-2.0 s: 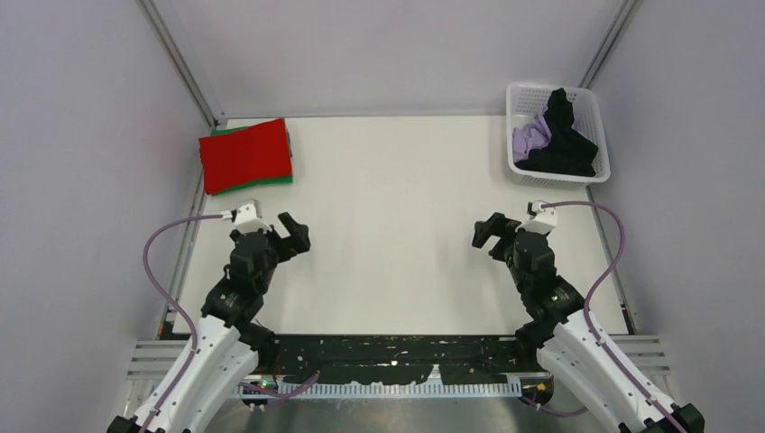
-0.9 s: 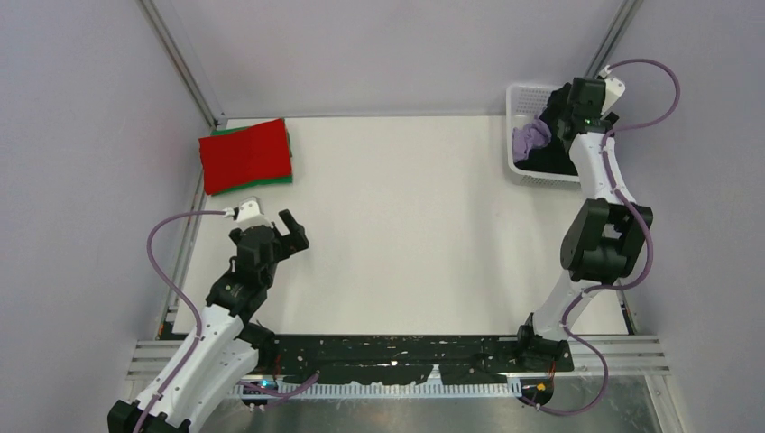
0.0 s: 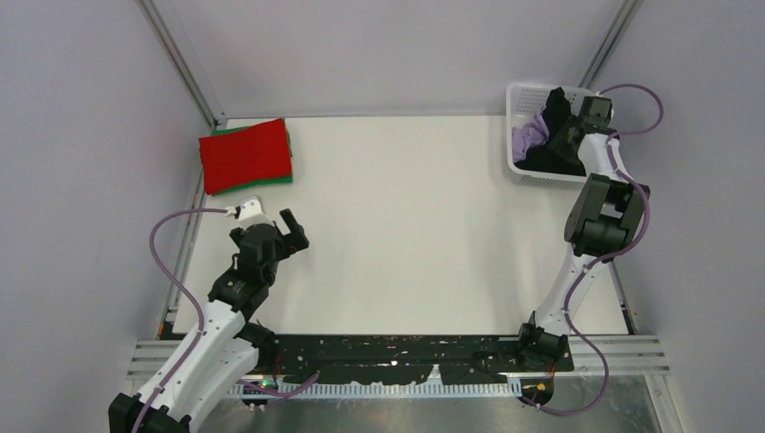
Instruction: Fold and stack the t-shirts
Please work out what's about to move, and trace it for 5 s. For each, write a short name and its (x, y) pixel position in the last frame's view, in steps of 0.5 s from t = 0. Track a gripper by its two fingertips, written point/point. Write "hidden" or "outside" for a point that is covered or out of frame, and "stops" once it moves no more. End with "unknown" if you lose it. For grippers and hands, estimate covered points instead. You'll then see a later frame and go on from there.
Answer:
black t-shirt: (558, 141) (557, 138) (572, 119) (560, 96) (469, 111) (389, 180) (429, 250) (432, 254) stops
robot's left gripper: (267, 239)/(300, 226) (268, 237)/(301, 225) (268, 237)/(301, 225) (270, 237)/(302, 225) (269, 233)/(302, 222) (270, 235)/(303, 224) (290, 238)/(322, 229) (325, 238)/(354, 234) (338, 290)/(365, 289) (362, 295)/(365, 295) (347, 275)/(348, 275)
robot's right gripper: (550, 151)/(561, 157) (568, 130)/(571, 131) (617, 66)/(620, 68) (616, 18)/(620, 19) (488, 32)/(491, 31) (398, 146)/(399, 145) (476, 222)/(506, 233) (454, 203)/(488, 199) (379, 198)/(406, 183) (377, 216)/(402, 201) (404, 203)/(405, 203)

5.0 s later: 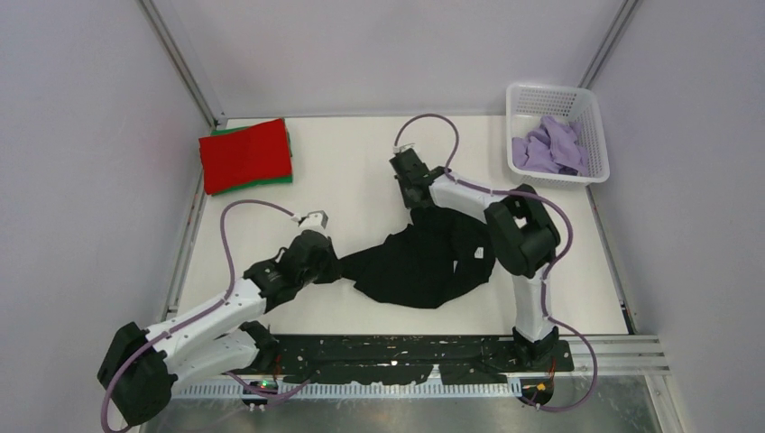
black t-shirt: (428, 257) (397, 223) (430, 220) (393, 220) (395, 222) (400, 227) (404, 228) (404, 228) (404, 228) (404, 228) (400, 212)
robot's left gripper: (341, 266)/(342, 266) (292, 209)/(294, 209) (190, 200)/(191, 199) (224, 198)/(225, 198) (270, 231)/(271, 230) (302, 269)/(303, 268) (310, 275)/(311, 274) (312, 278)/(313, 278) (311, 278)/(312, 278) (309, 279)/(310, 278) (297, 228)/(298, 228)
robot's right gripper: (415, 200)/(417, 199) (504, 122)/(507, 123) (628, 122)/(631, 124) (563, 138)/(566, 138) (530, 186)/(532, 186) (505, 217)/(542, 228) (356, 180)/(388, 168) (317, 204)/(337, 191) (328, 213)/(341, 204) (342, 202)/(343, 201) (414, 130)/(416, 130)

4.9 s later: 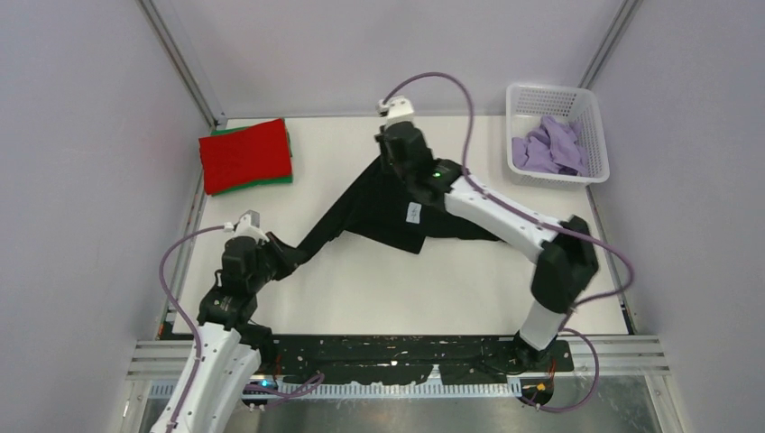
black t-shirt: (402, 213) (382, 202) (330, 311) (326, 317) (334, 305) (342, 293) (373, 263) (395, 242) (394, 242) (394, 242) (386, 233)
robot's left gripper: (303, 252)/(304, 251) (257, 186)/(258, 186) (223, 187)/(223, 188) (296, 196)/(297, 196) (299, 208)/(300, 208) (299, 203)/(300, 202) (299, 195)/(299, 194) (301, 204)/(302, 204) (303, 218)/(303, 217) (301, 219)/(302, 219) (293, 194)/(294, 194)
robot's right gripper: (387, 148)/(389, 147) (465, 110)/(467, 109) (594, 124)/(596, 122) (404, 223)/(428, 212) (356, 293)/(376, 269) (356, 283)/(376, 268) (426, 216)/(432, 215) (434, 195)/(461, 190) (402, 319)/(426, 299) (414, 318)/(421, 315) (472, 223)/(475, 223)

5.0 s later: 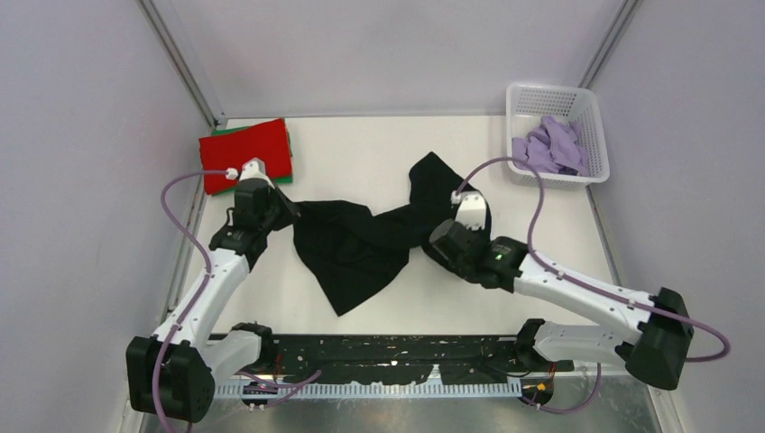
black t-shirt: (385, 236) (418, 160) (403, 202) (389, 243) (385, 259) (386, 257) (386, 256) (388, 255) (389, 254) stops
robot's left gripper: (296, 206)/(297, 206) (237, 137)/(238, 137) (164, 163)/(165, 164) (234, 134)/(236, 134) (276, 170)/(304, 160) (280, 170)/(311, 158) (311, 233)/(339, 222) (305, 230)/(332, 215) (305, 229)/(331, 214) (311, 232)/(337, 218) (315, 234)/(340, 219)
robot's right gripper: (459, 247)/(461, 247) (561, 119)/(564, 119) (690, 108)/(695, 106) (560, 122)/(563, 121) (449, 150)/(463, 140) (440, 140)/(473, 128) (404, 215)/(431, 209) (433, 206)/(463, 203) (463, 187)/(495, 185) (441, 216)/(472, 212) (457, 205)/(487, 207)

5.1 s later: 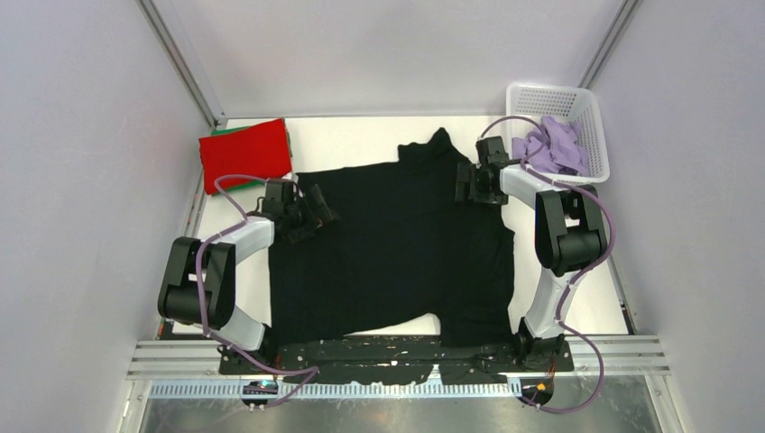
black t-shirt: (392, 250) (392, 240) (390, 237) (399, 226) (401, 213) (400, 207) stops
robot's left gripper: (313, 233)/(338, 217) (316, 212)/(340, 196) (313, 230)/(340, 217) (332, 240)/(359, 228) (334, 213)/(361, 201) (308, 242)/(339, 231) (284, 287)/(310, 275) (292, 278)/(306, 273) (301, 268)/(302, 268) stops
robot's right gripper: (459, 201)/(489, 203) (451, 205)/(482, 204) (430, 251)/(461, 246) (438, 250)/(470, 252) (443, 209)/(472, 217) (456, 196)/(487, 203) (456, 204)/(486, 211) (460, 206)/(490, 213) (470, 209)/(502, 217) (478, 249)/(512, 259) (472, 285)/(500, 292)

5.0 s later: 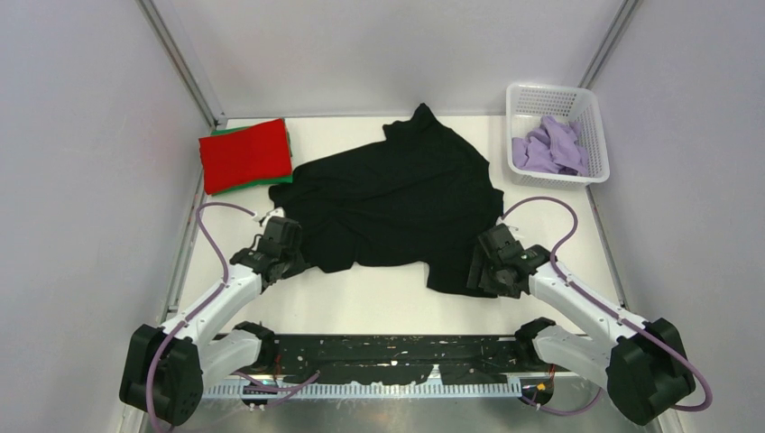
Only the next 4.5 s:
black t-shirt: (400, 207) (400, 207) (398, 204) (404, 188) (434, 202) (411, 266) (391, 270) (389, 262) stops
robot's left gripper: (301, 265)/(302, 265) (300, 265)/(301, 265) (298, 258)/(299, 257) (266, 187)/(267, 187) (170, 158)/(171, 158) (150, 174)/(151, 175) (254, 155)/(255, 154) (283, 165)/(284, 165) (276, 152)/(304, 138) (283, 175)/(313, 160)
robot's right gripper: (471, 285)/(499, 292) (475, 287)/(491, 291) (474, 267)/(476, 268) (525, 160)/(527, 160) (652, 113)/(654, 113) (703, 161)/(706, 159) (549, 134)/(552, 135) (479, 157)/(481, 157) (451, 133)/(478, 140) (438, 168)/(467, 175)

